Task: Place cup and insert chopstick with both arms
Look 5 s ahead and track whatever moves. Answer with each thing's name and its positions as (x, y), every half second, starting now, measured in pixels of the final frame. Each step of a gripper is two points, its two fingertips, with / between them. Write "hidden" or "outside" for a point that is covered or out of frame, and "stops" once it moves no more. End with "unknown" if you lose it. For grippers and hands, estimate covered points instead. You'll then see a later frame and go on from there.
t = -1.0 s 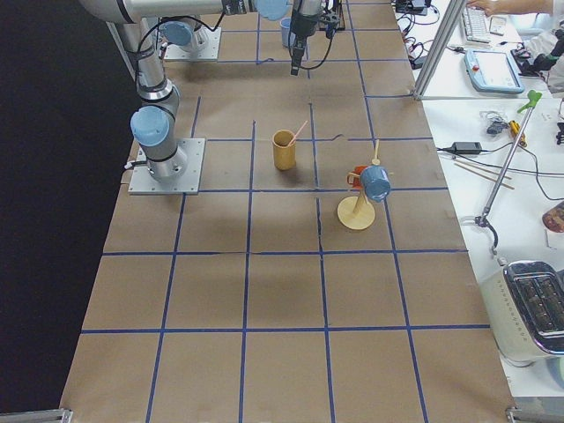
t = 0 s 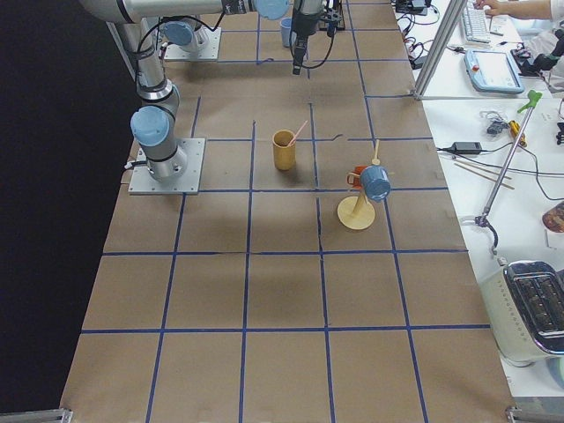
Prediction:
light blue cup: (288, 33) (288, 33) (288, 33) hidden hidden hidden hidden hidden hidden (306, 78) (311, 85)
pink chopstick: (293, 139) (293, 139) (293, 139) (293, 139) (293, 139) (293, 140) (292, 141) (293, 132) (295, 118) (294, 107) (289, 101)
right gripper: (296, 75)/(297, 71) (296, 74)/(297, 71) (302, 91)/(303, 88) (305, 107)/(306, 103) (307, 122)/(308, 118) (307, 132)/(308, 128) (302, 131)/(303, 128) (303, 119)/(303, 116) (306, 101)/(306, 99) (306, 87)/(307, 85) (303, 82)/(304, 80)
left gripper: outside outside outside outside outside (290, 26)/(292, 23) (294, 30)/(296, 27) (298, 41)/(299, 38) (302, 56)/(303, 53) (306, 68)/(306, 65) (310, 74)/(311, 71)

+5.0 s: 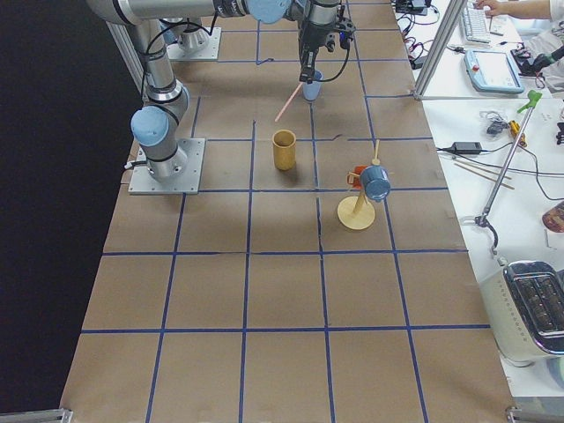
pink chopstick: (289, 101) (294, 98) (300, 89) (307, 70) (315, 51) (316, 54) (319, 63) (321, 72) stops
right gripper: (303, 82)/(304, 80) (307, 78)/(308, 76) (312, 69)/(313, 68) (318, 51)/(319, 49) (324, 32)/(325, 30) (326, 35)/(327, 34) (326, 45)/(328, 43) (327, 55)/(328, 52) (325, 61)/(327, 58) (323, 65)/(324, 62) (310, 72)/(311, 68)
left gripper: (310, 74)/(311, 71) (310, 66)/(311, 62) (310, 60)/(311, 56) outside outside outside outside outside outside outside outside

